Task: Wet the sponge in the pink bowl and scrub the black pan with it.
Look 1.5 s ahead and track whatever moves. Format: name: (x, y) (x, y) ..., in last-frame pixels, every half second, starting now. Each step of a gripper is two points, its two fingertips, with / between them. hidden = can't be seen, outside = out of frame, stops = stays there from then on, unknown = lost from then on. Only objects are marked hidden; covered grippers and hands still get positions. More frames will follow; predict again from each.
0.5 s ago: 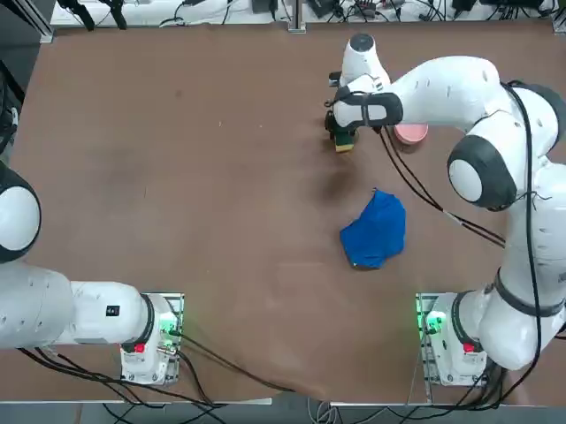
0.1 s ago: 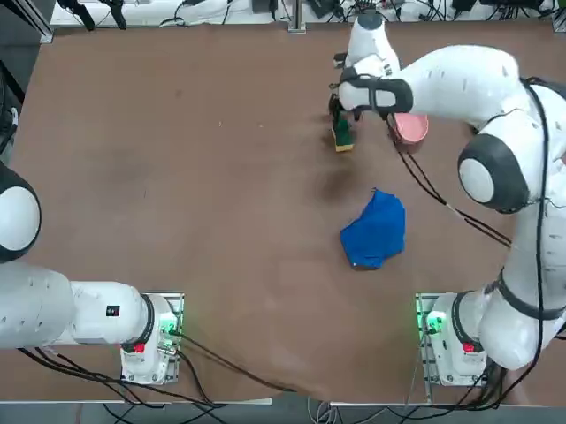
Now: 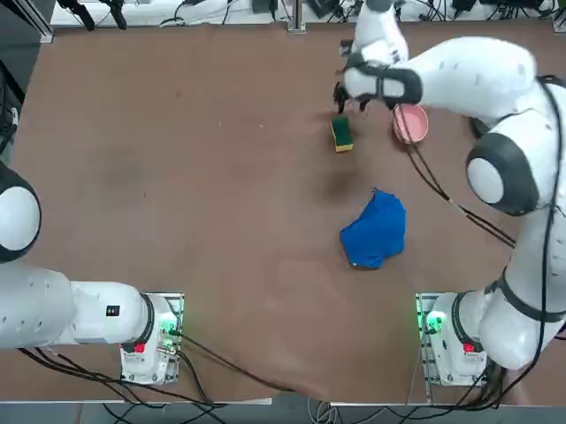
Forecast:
right gripper: (341, 112)/(363, 110) (368, 72)/(392, 70) (419, 45)/(446, 43) (457, 37)/(487, 34)

